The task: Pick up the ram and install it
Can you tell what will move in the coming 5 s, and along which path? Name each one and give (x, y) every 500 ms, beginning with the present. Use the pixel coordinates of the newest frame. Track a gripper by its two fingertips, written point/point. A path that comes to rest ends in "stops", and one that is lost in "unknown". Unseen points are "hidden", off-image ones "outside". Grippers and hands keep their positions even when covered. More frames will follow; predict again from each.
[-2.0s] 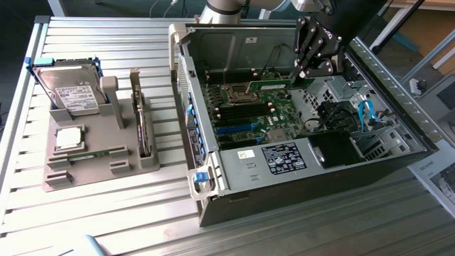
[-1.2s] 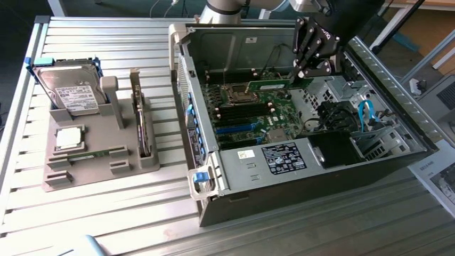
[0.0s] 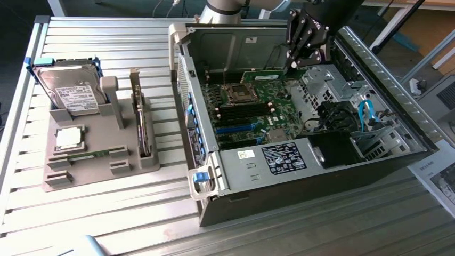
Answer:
green RAM stick: (271, 75) (269, 73) (269, 73) (269, 73) (268, 74) (268, 76) (267, 77) (266, 79) (266, 80) (264, 85) (262, 89)
gripper: (273, 102)/(273, 103) (272, 100)/(273, 100) (272, 99)/(272, 100) (272, 99)/(272, 100) (272, 101)/(272, 101) (271, 103)/(272, 103) (271, 104)/(271, 105) (270, 106)/(271, 106) (270, 108)/(270, 109) (269, 113)/(269, 113) (267, 118)/(267, 118)

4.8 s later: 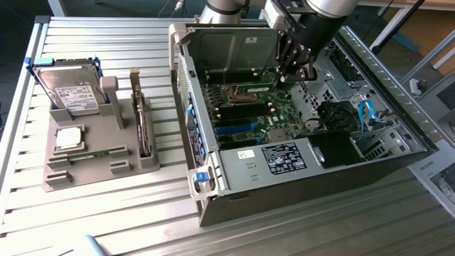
green RAM stick: (262, 87) (261, 91) (259, 95) (257, 99) (255, 102) stops
gripper: (267, 116)/(268, 117) (266, 120)/(266, 121) (265, 124)/(265, 124) (264, 129)/(264, 129) (263, 132)/(263, 133) stops

